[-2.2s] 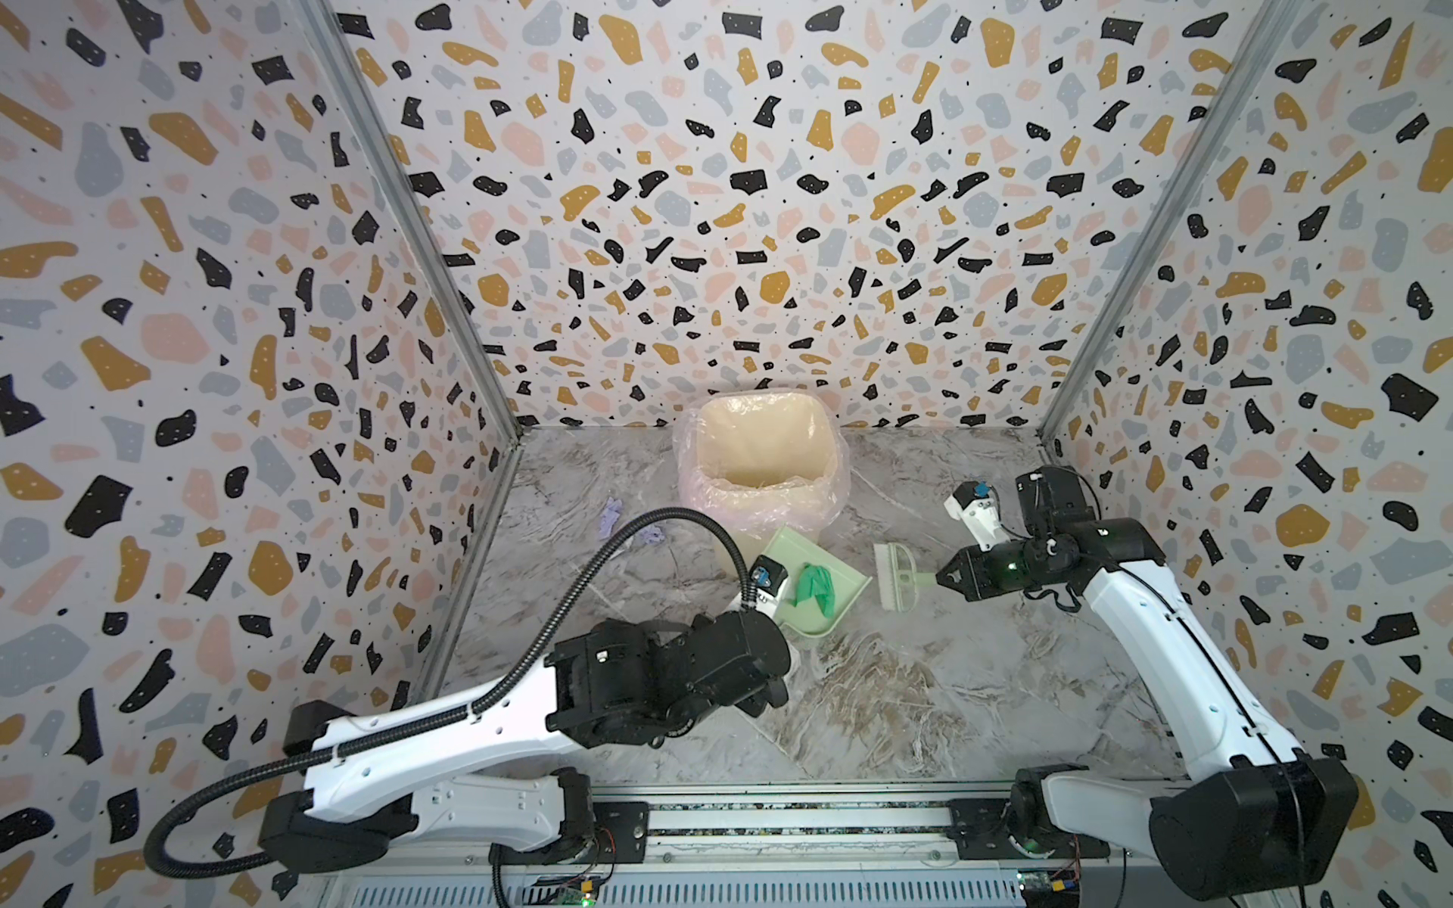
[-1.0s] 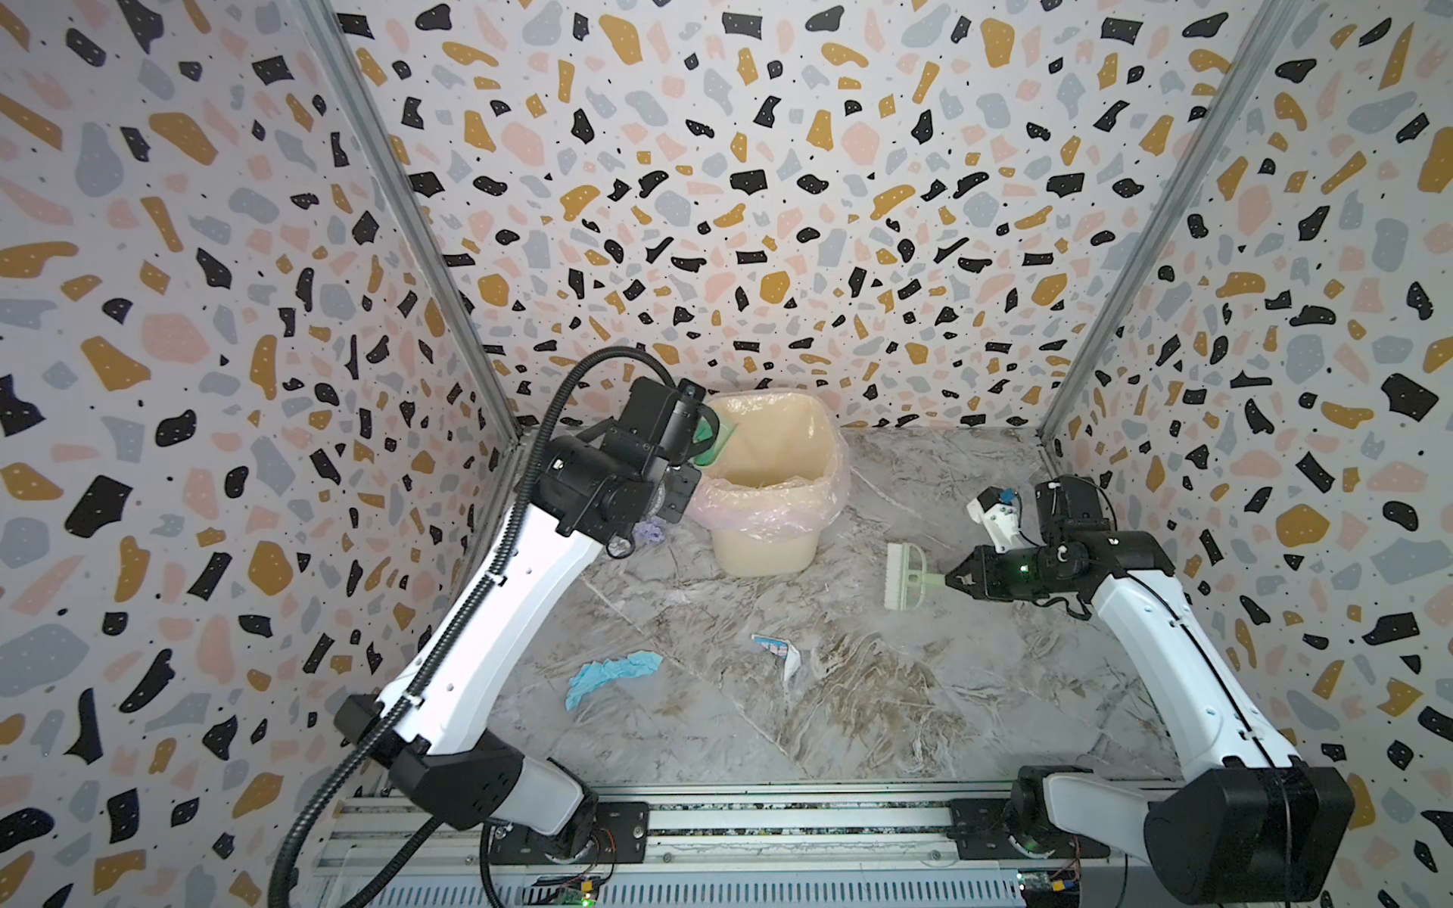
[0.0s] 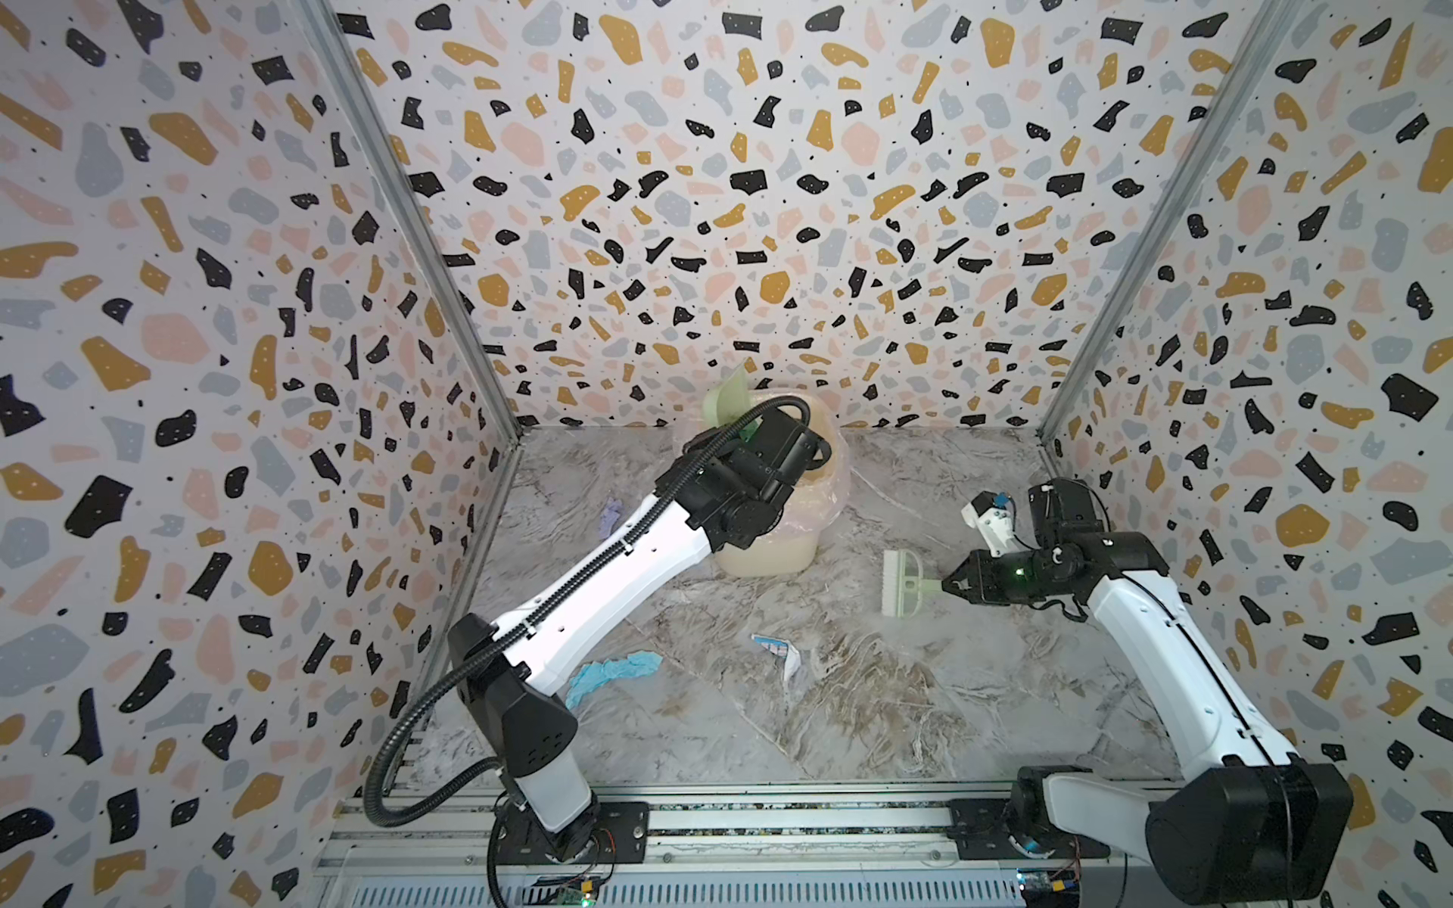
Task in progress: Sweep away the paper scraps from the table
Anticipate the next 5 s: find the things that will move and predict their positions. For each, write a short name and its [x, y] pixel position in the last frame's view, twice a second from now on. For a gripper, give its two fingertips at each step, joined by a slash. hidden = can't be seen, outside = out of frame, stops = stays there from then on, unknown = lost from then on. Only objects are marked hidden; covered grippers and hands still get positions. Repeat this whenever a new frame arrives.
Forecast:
light green dustpan: [729, 411] [725, 408] [724, 397] [736, 456] [757, 530] [777, 581] [800, 631] [821, 670] [826, 673] stops
light green hand brush: [910, 583] [909, 583] [869, 607] [799, 651] [804, 661] [860, 648] [905, 615] [929, 580] [910, 586] [890, 592] [877, 594]
white and blue paper scrap: [781, 656] [781, 656] [781, 656] [781, 656] [812, 651] [863, 642] [884, 638] [884, 639] [877, 644] [870, 650] [865, 654]
robot's left gripper: [703, 440]/[707, 451] [701, 438]/[703, 449] [702, 427]/[708, 438] [690, 508]/[702, 516] [712, 579]/[723, 587] [729, 620]/[740, 627] [747, 673]/[757, 681] [778, 705]/[787, 714] [788, 715]/[796, 725] [795, 702]/[803, 712] [793, 699]/[801, 708]
robot's right gripper: [944, 582]/[947, 583] [942, 583]/[944, 583] [915, 598]/[918, 598] [832, 660]/[834, 660] [805, 653]/[808, 653] [881, 638]/[884, 639] [929, 596]/[932, 596] [941, 574]/[945, 574] [914, 577]/[918, 575] [899, 587]/[902, 585] [885, 582]/[888, 580]

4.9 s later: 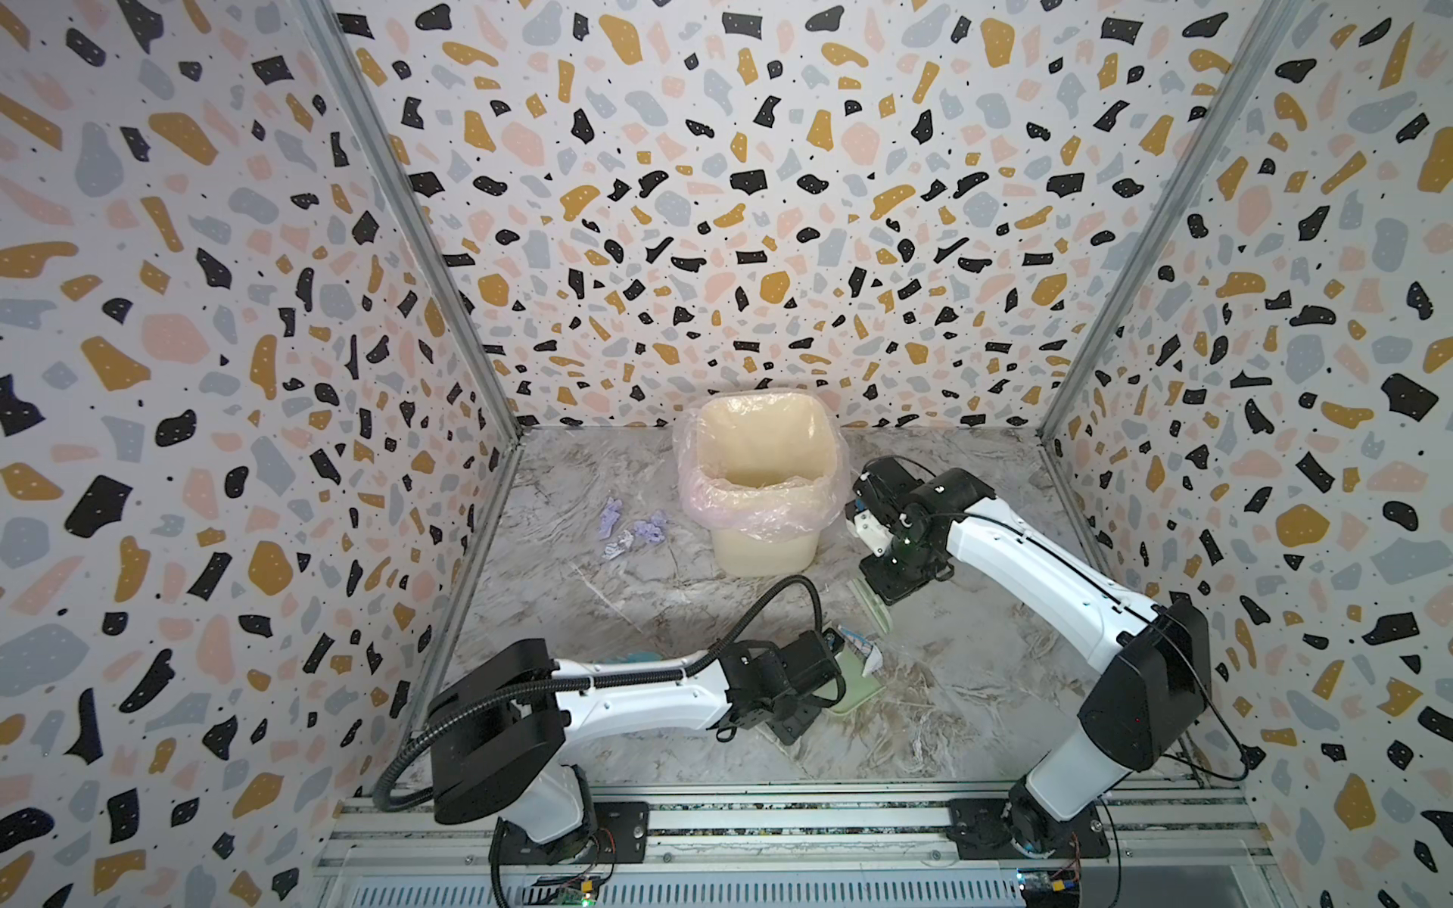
light green dustpan: [835, 679] [835, 680] [835, 681] [835, 681] [830, 681] [827, 681] [824, 668] [817, 619] [788, 544] [720, 470] [701, 431]
light green hand brush: [874, 597] [870, 600] [863, 603] [888, 586] [872, 620] [852, 625] [864, 596] [890, 573] stops
white and blue paper scrap: [865, 654] [863, 656] [860, 657] [860, 654] [855, 658] [835, 660] [818, 657] [805, 620] [782, 553] [720, 484] hidden
robot's left gripper: [792, 698]/[800, 707] [794, 700]/[802, 709] [791, 704]/[799, 712] [792, 705]/[800, 713] [785, 710]/[793, 718] [784, 709]/[792, 717] [782, 696]/[791, 704] [770, 654]/[780, 663] [737, 586]/[749, 594] [640, 506]/[654, 511] [660, 464]/[672, 471]
robot's right gripper: [884, 588]/[887, 586] [877, 587]/[881, 585] [856, 603]/[859, 601] [895, 577]/[898, 576] [881, 611]/[884, 609] [847, 626]/[850, 624] [888, 576]/[891, 575] [919, 576]/[922, 576] [923, 574]/[926, 575] stops

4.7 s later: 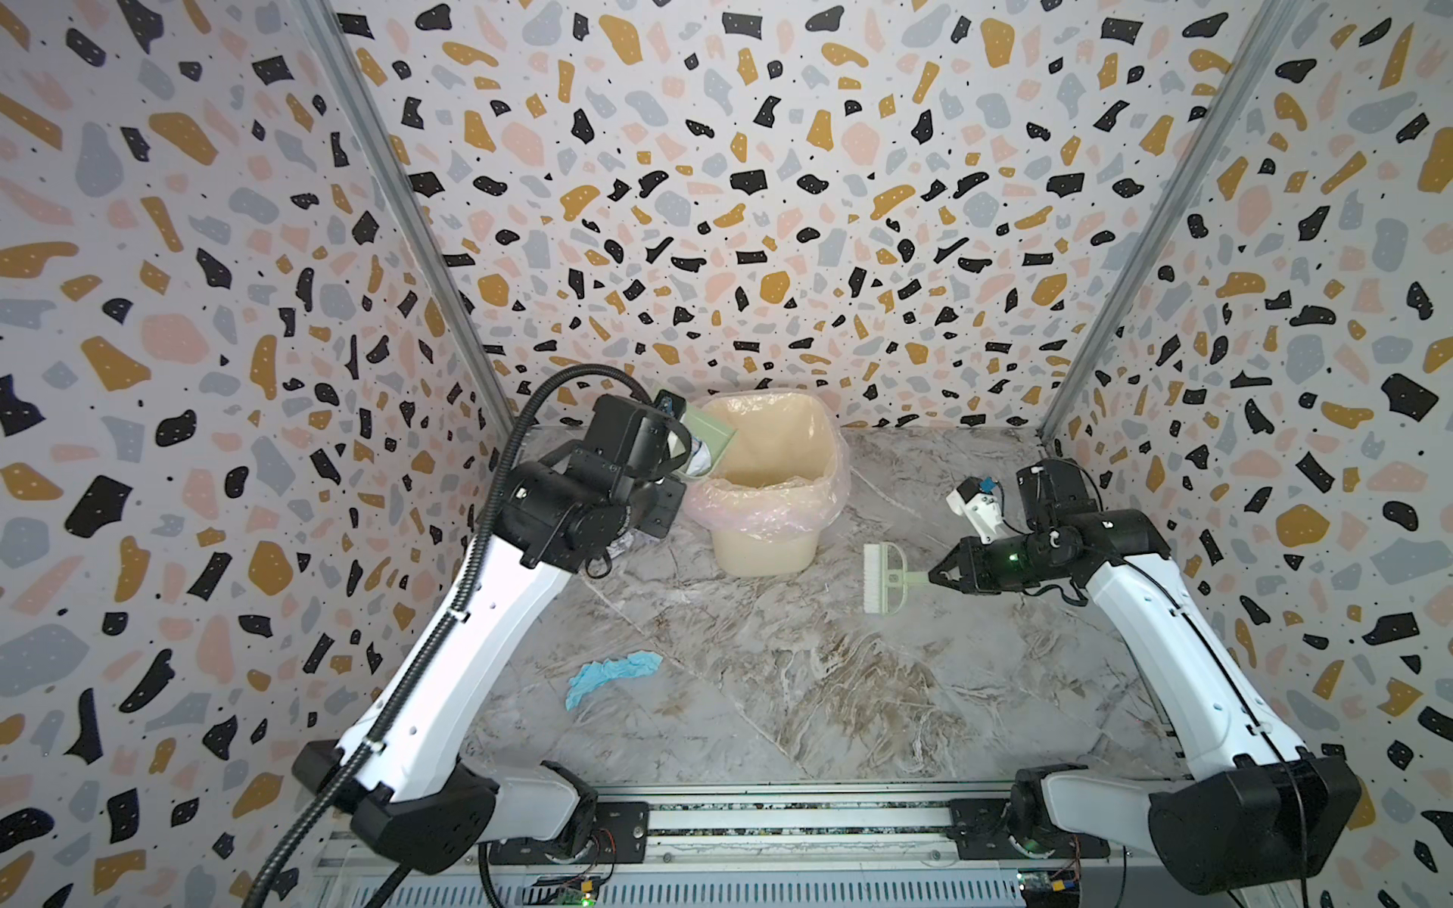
light green dustpan: [692, 440] [707, 424] [713, 414] [711, 408] [680, 443] [658, 461] [647, 465] [640, 468] [642, 469] [644, 473] [650, 483]
light green hand brush: [892, 577] [892, 581] [891, 587] [875, 597] [792, 661] [679, 676] [588, 665] [609, 672] [678, 644] [705, 633] [749, 639]
light blue paper scrap: [590, 679] [590, 679] [590, 679] [590, 679] [590, 679] [590, 679] [590, 679] [613, 672] [688, 652] [717, 646] [761, 650]
light blue paper scrap: [636, 665] [636, 665] [636, 665] [636, 665] [636, 665] [636, 665] [636, 665] [643, 658] [715, 637] [743, 629] [774, 623]
robot's left gripper: [648, 481]/[661, 487] [677, 456]/[687, 464] [692, 444]/[697, 455] [691, 439]/[697, 450] [641, 486]/[653, 493] [627, 517]/[640, 521] [616, 520]/[629, 524] [610, 522]/[623, 526] [612, 523]/[626, 528] stops
robot's right gripper: [931, 574]/[934, 574] [932, 580]/[935, 580] [928, 581]/[931, 581] [920, 584]/[922, 585] [847, 656]/[848, 656] [727, 667]/[729, 667] [630, 643]/[633, 643] [646, 656]/[648, 657] [752, 638]/[755, 640] [722, 613]/[725, 614] [778, 623]/[780, 624]

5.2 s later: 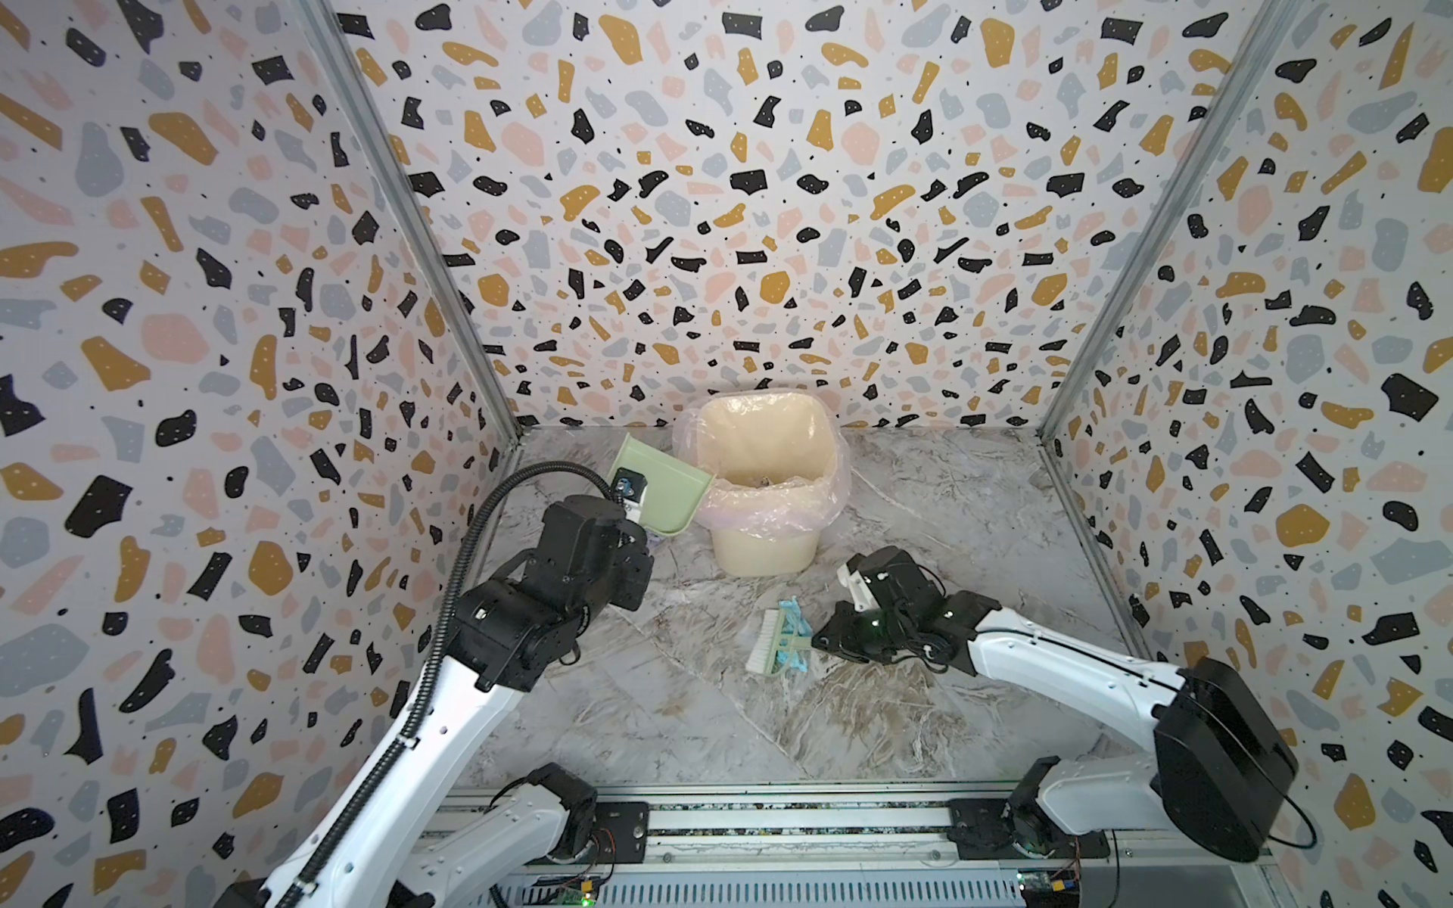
light green dustpan: [654, 488] [683, 529] [742, 588] [784, 651] [793, 681] stops
light green hand brush: [779, 642] [851, 638] [867, 577] [900, 600] [895, 620] [883, 630] [872, 636] [875, 634] [873, 632] [879, 610] [847, 597]
light blue paper scrap: [790, 651] [860, 647] [863, 647] [863, 647] [863, 647] [859, 650] [851, 657] [838, 666] [820, 680] [812, 686] [808, 686]
light blue paper scrap: [795, 620] [847, 602] [851, 604] [847, 608] [847, 608] [842, 609] [830, 611] stops
robot's left gripper: [623, 541]/[635, 546] [646, 578]/[657, 583] [700, 631]/[710, 637] [739, 691]/[748, 699] [750, 707]/[759, 714] stops
robot's right gripper: [814, 634]/[817, 635] [886, 635]/[889, 637] [898, 575]/[901, 576] [928, 590]/[931, 590] [910, 614]/[913, 614] [895, 622]/[899, 621] [881, 623]/[884, 622] [877, 645]/[880, 644] [852, 657]/[855, 655] [887, 594]/[890, 592] [848, 593]/[850, 590]

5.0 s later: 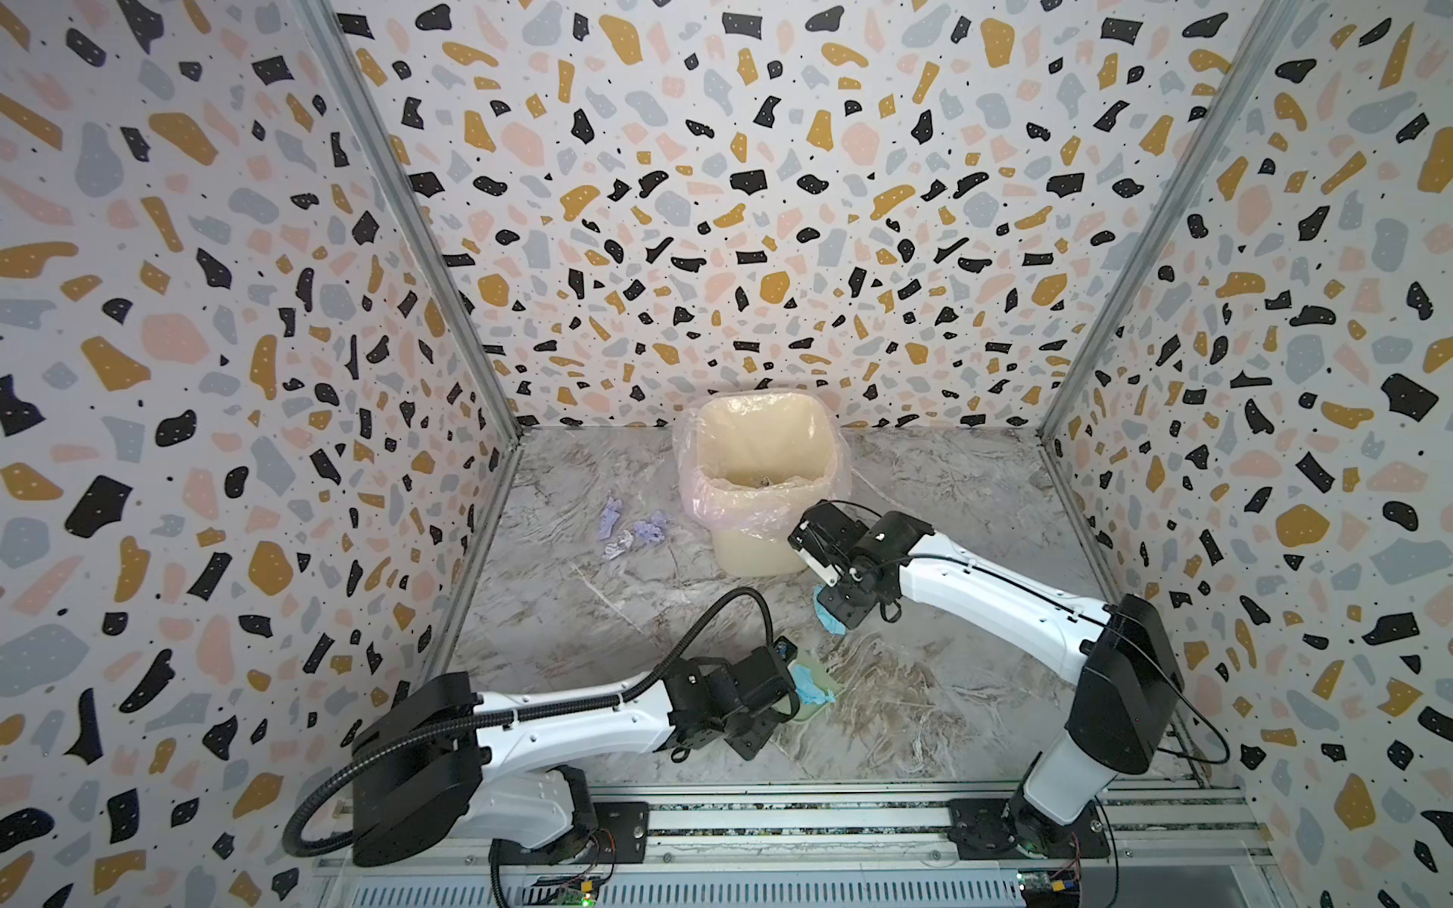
light green dustpan: [797, 686] [795, 682] [794, 681] [793, 681] [789, 668] [787, 631] [775, 578] [720, 505] [695, 450] [714, 434] [726, 432]
light green hand brush: [847, 597] [824, 631] [817, 646] [812, 648] [822, 625] [859, 585] [889, 578] [894, 584] [897, 590] [892, 594] [884, 597]
light blue paper scrap: [808, 686] [803, 685] [800, 688] [798, 691] [795, 680] [786, 648] [774, 598] [726, 525] [706, 468] [720, 447] hidden
light blue paper scrap: [829, 613] [812, 648] [803, 669] [799, 674] [799, 659] [796, 619] [782, 576] [733, 507] [714, 453] [729, 434] hidden
robot's left gripper: [752, 711]/[760, 719] [748, 707]/[757, 715] [747, 708]/[756, 716] [747, 708]/[756, 716] [748, 697]/[757, 704] [743, 672]/[752, 679] [742, 627]/[753, 633] [704, 558]/[718, 563] [655, 497]/[668, 501] [682, 465]/[693, 472] [694, 455]/[702, 465]
robot's right gripper: [848, 593]/[850, 590] [825, 623]/[828, 620] [833, 618]/[836, 616] [806, 649]/[808, 646] [832, 614]/[835, 611] [883, 571]/[886, 569] [911, 576]/[915, 575] [919, 581]/[922, 580] [933, 590]/[936, 589] stops

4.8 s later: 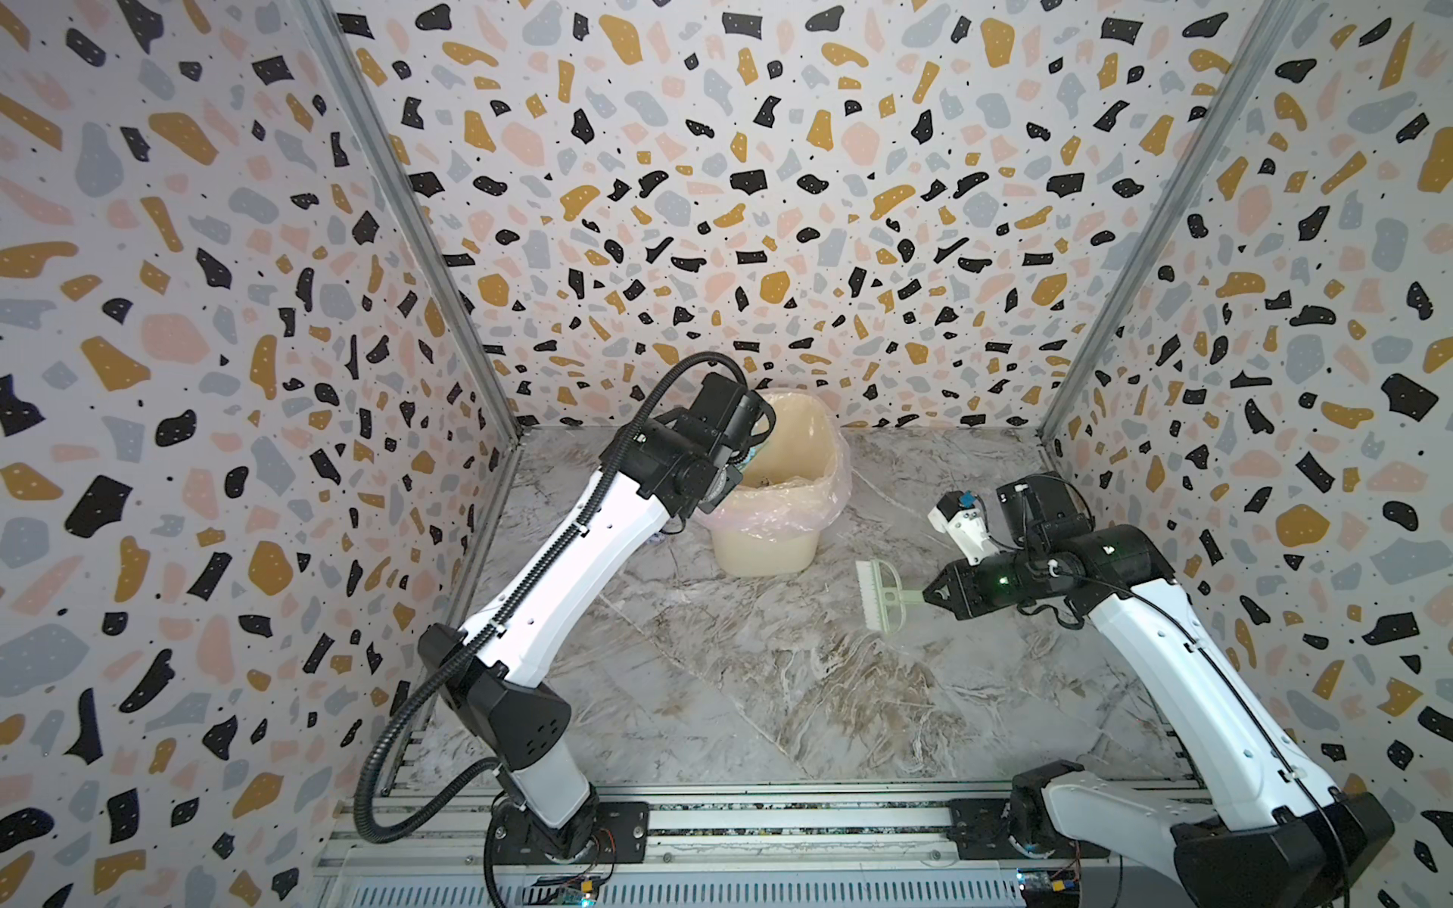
light green dustpan: [726, 436] [726, 427] [726, 431] [737, 437] [728, 415] [689, 410] [611, 442] [533, 475] [510, 490] [529, 489] [535, 486]
light green hand brush: [885, 597] [881, 597] [879, 601] [877, 603] [858, 610] [812, 608] [732, 591] [652, 573] [628, 537] [632, 536] [623, 572]
purple and white paper scrap: hidden hidden [613, 531] [613, 531] hidden hidden hidden [613, 531] [611, 526] [607, 530] [603, 595]
purple paper scrap: [652, 531] hidden hidden [652, 531] hidden hidden hidden [652, 531] [653, 511] [650, 495] [649, 493]
robot's left gripper: [692, 458]/[701, 467] [695, 448]/[701, 459] [703, 450]/[706, 461] [718, 458]/[719, 469] [715, 441]/[717, 452] [648, 482]/[661, 487] [550, 521]/[565, 521] [525, 540]/[539, 537] [519, 551]/[533, 548] [538, 546]/[551, 543] [542, 544]/[555, 541]
robot's right gripper: [925, 592]/[928, 592] [921, 594]/[924, 593] [919, 598]/[922, 597] [918, 598]/[920, 598] [916, 597]/[919, 597] [851, 624]/[854, 623] [727, 619]/[730, 616] [668, 553]/[671, 550] [654, 541]/[655, 538] [651, 534]/[651, 531] [654, 595]/[654, 592]

